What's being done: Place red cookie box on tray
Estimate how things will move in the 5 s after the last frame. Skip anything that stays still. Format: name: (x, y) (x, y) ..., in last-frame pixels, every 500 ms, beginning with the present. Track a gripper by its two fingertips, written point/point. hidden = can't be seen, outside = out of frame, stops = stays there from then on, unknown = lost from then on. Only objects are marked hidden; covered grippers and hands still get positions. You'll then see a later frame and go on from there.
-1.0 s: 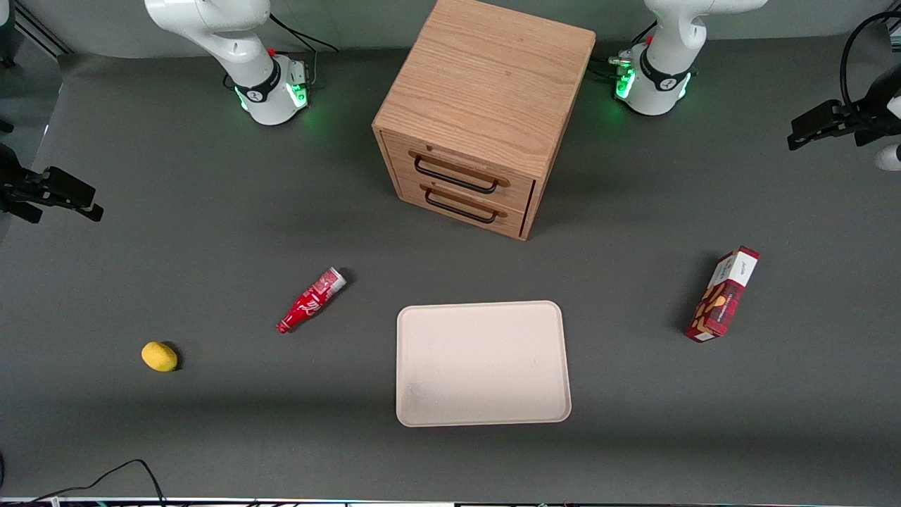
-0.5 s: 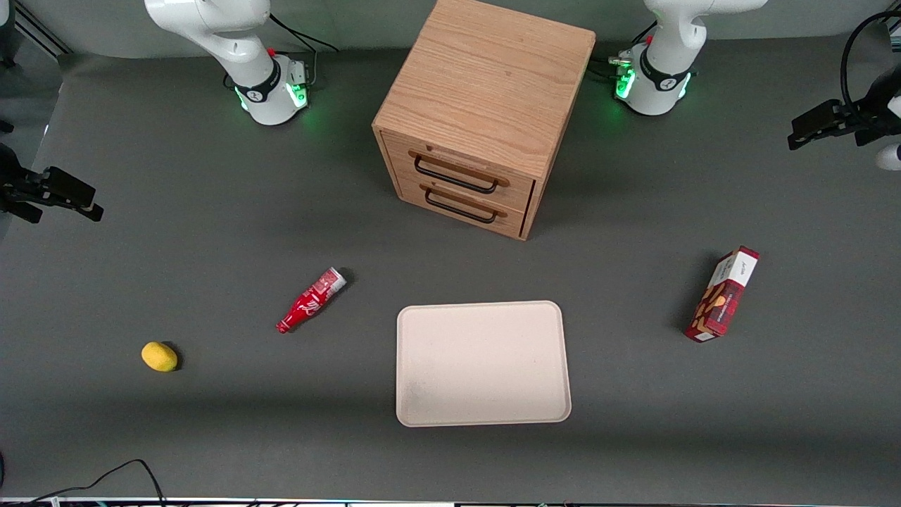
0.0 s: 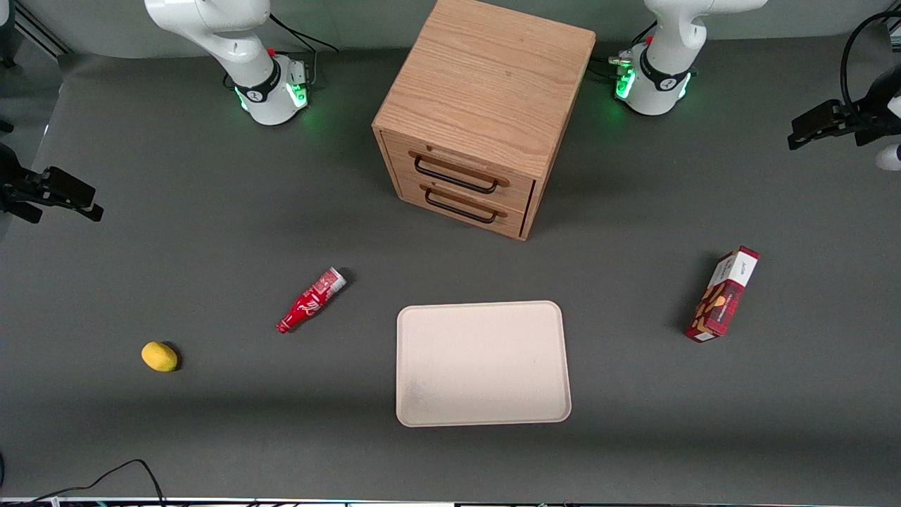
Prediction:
red cookie box: (724, 294) (724, 294) (724, 294) (724, 294) (724, 294) (724, 294) (724, 294) (724, 294) (723, 294) (728, 294) (764, 293)
gripper: (792, 144)/(854, 140) (792, 145)/(855, 141) (792, 145)/(855, 141) (826, 159)/(890, 165) (785, 251)/(833, 272) (730, 282)/(769, 302) (710, 285)/(747, 303) (707, 285)/(743, 304) (713, 292)/(728, 299) (716, 294)/(727, 300) (751, 297)/(763, 303)

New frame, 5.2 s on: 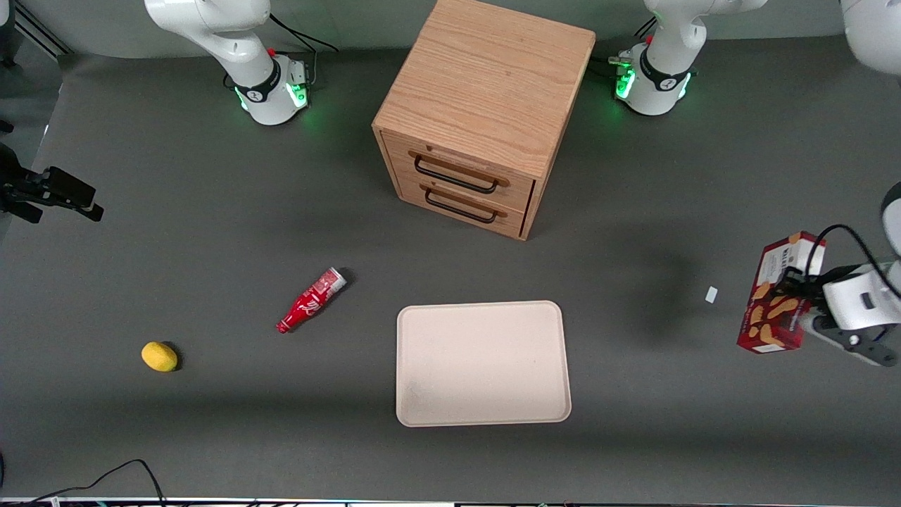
red cookie box: (781, 293) (781, 240) (654, 258) (579, 317) (570, 329) (561, 342) (552, 353) stops
gripper: (774, 292)/(787, 298) (770, 241)/(787, 245) (644, 259)/(660, 259) (566, 322)/(580, 321) (547, 348)/(559, 348) (545, 354)/(557, 354) (538, 355)/(573, 355) (565, 351)/(610, 349) (684, 294)/(741, 296) (814, 162)/(881, 164) (814, 107)/(880, 109)

